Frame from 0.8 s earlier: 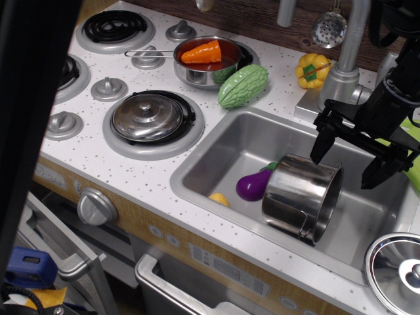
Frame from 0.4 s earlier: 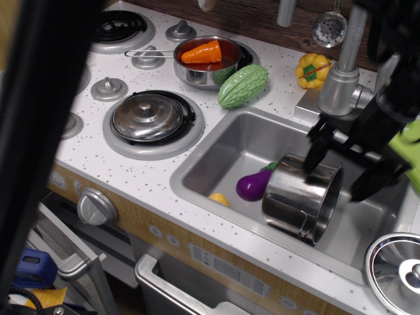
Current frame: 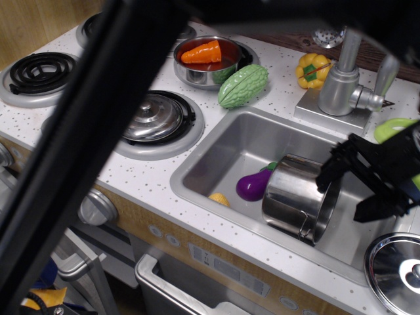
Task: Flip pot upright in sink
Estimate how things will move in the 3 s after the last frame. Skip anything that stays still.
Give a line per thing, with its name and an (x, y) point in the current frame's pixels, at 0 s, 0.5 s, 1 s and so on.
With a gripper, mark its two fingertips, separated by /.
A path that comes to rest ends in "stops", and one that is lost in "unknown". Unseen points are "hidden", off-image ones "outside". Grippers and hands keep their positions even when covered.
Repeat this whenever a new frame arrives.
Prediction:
stainless steel pot: (303, 199) (303, 199) (300, 198) (297, 196) (322, 201) (336, 207) (321, 207)
black robot gripper: (320, 190)/(356, 219) (303, 184)/(334, 218) (290, 179)/(315, 207) (281, 176)/(300, 187) (285, 189)/(301, 196) (287, 203)/(301, 207) (269, 206)/(287, 211)

